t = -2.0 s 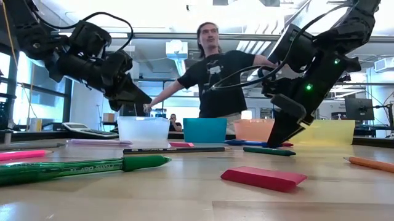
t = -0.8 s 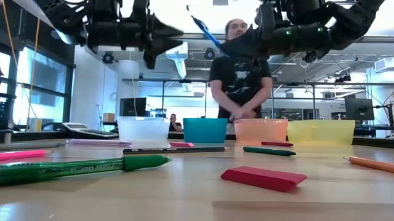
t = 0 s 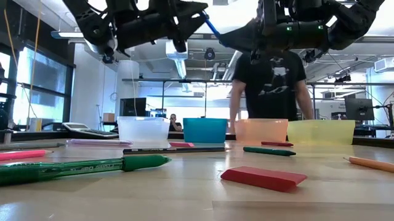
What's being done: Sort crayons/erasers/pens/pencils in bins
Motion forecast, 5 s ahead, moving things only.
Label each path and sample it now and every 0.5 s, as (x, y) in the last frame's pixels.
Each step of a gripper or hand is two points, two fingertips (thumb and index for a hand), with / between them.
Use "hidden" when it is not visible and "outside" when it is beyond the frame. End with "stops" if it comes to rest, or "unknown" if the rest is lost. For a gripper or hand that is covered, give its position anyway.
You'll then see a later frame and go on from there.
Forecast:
blue pen: (209, 25) (196, 38) (182, 51) (169, 64) (161, 90) (153, 115) (143, 123) hidden hidden hidden hidden
hand on the left: (233, 130)/(231, 134) outside outside outside outside outside outside outside (222, 117)/(218, 119) (215, 115)/(211, 118) outside
hand on the right: outside outside outside outside outside (380, 135)/(383, 139) outside outside outside (387, 98)/(393, 100) outside
robot's left gripper: (208, 16)/(206, 6) (207, 11)/(207, 10) (199, 19)/(199, 18) (171, 57)/(172, 56) (158, 91)/(158, 91) (157, 115)/(158, 114) (153, 123)/(155, 123) (154, 113)/(157, 113) (174, 82)/(174, 82) (169, 75)/(169, 75) (161, 74)/(161, 74)
robot's right gripper: (220, 40)/(220, 40) (220, 39)/(220, 41) (221, 58)/(225, 63) (225, 71)/(228, 73) (230, 82)/(230, 82) (230, 81)/(230, 81) (230, 82)/(230, 82) (231, 84)/(231, 84) (232, 87)/(232, 87) (231, 87)/(231, 87) (254, 85)/(254, 85)

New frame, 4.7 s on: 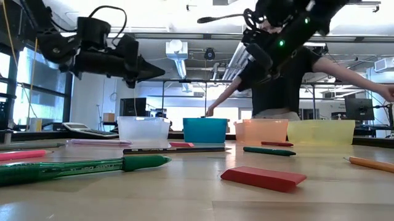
hand on the left: (210, 114)/(206, 117) outside outside (230, 120)/(227, 124) (215, 116)/(211, 118) (249, 117)/(251, 121) outside outside outside outside outside
hand on the right: (387, 98)/(393, 100) outside outside outside (337, 115)/(346, 116) outside outside (233, 118)/(230, 122) outside outside outside
robot's left gripper: (163, 72)/(163, 72) (159, 77)/(159, 77) (159, 76)/(159, 76) (159, 77)/(159, 77) (159, 77)/(159, 77) (159, 77)/(159, 77) (159, 77)/(159, 77) (159, 77)/(159, 77) (175, 73)/(175, 73) (207, 56)/(205, 49) (226, 55)/(225, 46)
robot's right gripper: (239, 90)/(239, 90) (270, 89)/(270, 89) (321, 96)/(328, 98) outside outside outside outside (339, 103)/(340, 104) (240, 79)/(241, 80) (224, 41)/(224, 42) (224, 36)/(224, 37)

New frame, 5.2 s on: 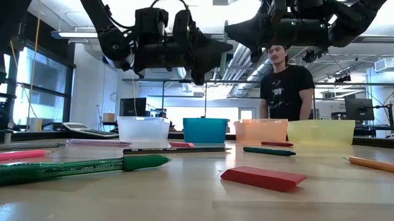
grey pen: (224, 50) (202, 62) (181, 74) (157, 93) (141, 112) hidden hidden hidden hidden hidden hidden
hand on the left: outside outside outside outside (240, 54)/(243, 51) (238, 34)/(241, 32) outside outside outside outside (234, 26)/(236, 21)
hand on the right: outside outside outside (244, 79)/(240, 82) (239, 62)/(235, 64) (236, 58)/(232, 58) outside outside outside outside outside
robot's left gripper: (231, 57)/(230, 50) (228, 58)/(228, 57) (203, 73)/(204, 73) (154, 97)/(154, 97) (145, 124)/(145, 124) (143, 129)/(144, 129) (150, 115)/(152, 114) (162, 89)/(162, 89) (143, 81)/(143, 81) stops
robot's right gripper: (225, 31)/(225, 32) (225, 32)/(224, 38) (223, 28)/(224, 36) (224, 44)/(224, 45) (223, 46)/(223, 46) (224, 51)/(224, 51) (226, 62)/(226, 62) (220, 64)/(220, 64) (194, 96)/(194, 96) (186, 139)/(191, 140) (190, 148)/(193, 148)

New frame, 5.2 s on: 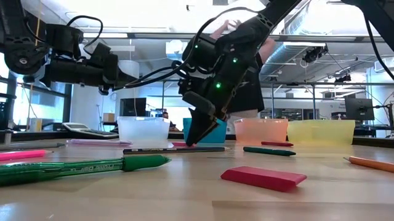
pink eraser: (184, 144) (192, 130) (260, 100) (301, 107) hidden hidden hidden hidden hidden hidden hidden
hand on the left: (234, 26)/(236, 21) outside outside outside outside (247, 109)/(243, 110) outside (251, 106)/(247, 104) outside outside outside
robot's left gripper: (140, 82)/(140, 82) (140, 82)/(140, 82) (140, 82)/(140, 82) (140, 82)/(140, 82) (140, 82)/(140, 82) (140, 84)/(140, 84) (140, 89)/(140, 89) (148, 95)/(148, 95) (145, 116)/(145, 116) (143, 108)/(143, 107) (139, 141)/(139, 141)
robot's right gripper: (192, 149)/(194, 149) (198, 127)/(200, 127) (259, 85)/(261, 85) (314, 113)/(316, 112) (308, 125)/(311, 125) (307, 130)/(311, 130) (304, 127)/(313, 125) (277, 100)/(277, 100) (267, 90)/(267, 90) (263, 74)/(263, 74) (263, 71)/(263, 71)

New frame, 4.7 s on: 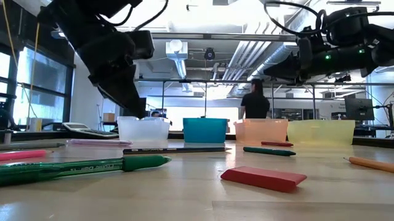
black pencil: (176, 150) (181, 151) (186, 152) (195, 150) (204, 145) (206, 145) (206, 145) (210, 141) (221, 116) (238, 97) (261, 121)
robot's left gripper: (141, 119)/(142, 118) (136, 149)/(135, 150) (127, 156)/(127, 156) (147, 143)/(147, 143) (149, 138)/(149, 138) (129, 125)/(129, 125) (136, 104)/(136, 104) (142, 94)/(142, 94) stops
robot's right gripper: (263, 73)/(263, 73) (263, 73)/(263, 73) (266, 76)/(266, 76) (257, 75)/(256, 80) (226, 113)/(226, 117) (220, 141)/(223, 142) (229, 153)/(229, 153) (228, 144)/(228, 144) (226, 116)/(226, 116) (258, 92)/(258, 92) (265, 122)/(265, 122)

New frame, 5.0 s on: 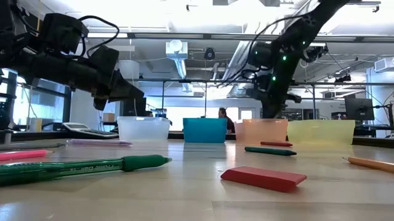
green crayon: (270, 151) (270, 151) (270, 151) (270, 151) (270, 151) (270, 151) (269, 149) (267, 147) (241, 121) (204, 91) hidden
robot's left gripper: (143, 96)/(143, 96) (143, 98)/(143, 98) (140, 105)/(140, 105) (144, 107)/(144, 107) stops
robot's right gripper: (265, 122)/(265, 122) (263, 129)/(267, 129) (255, 106)/(257, 106) (249, 98)/(249, 98) (264, 112)/(264, 112) (266, 137)/(271, 137) (271, 155)/(277, 154) (273, 156)/(273, 156) (235, 104)/(235, 104) (206, 92)/(206, 92) (202, 123)/(202, 123)

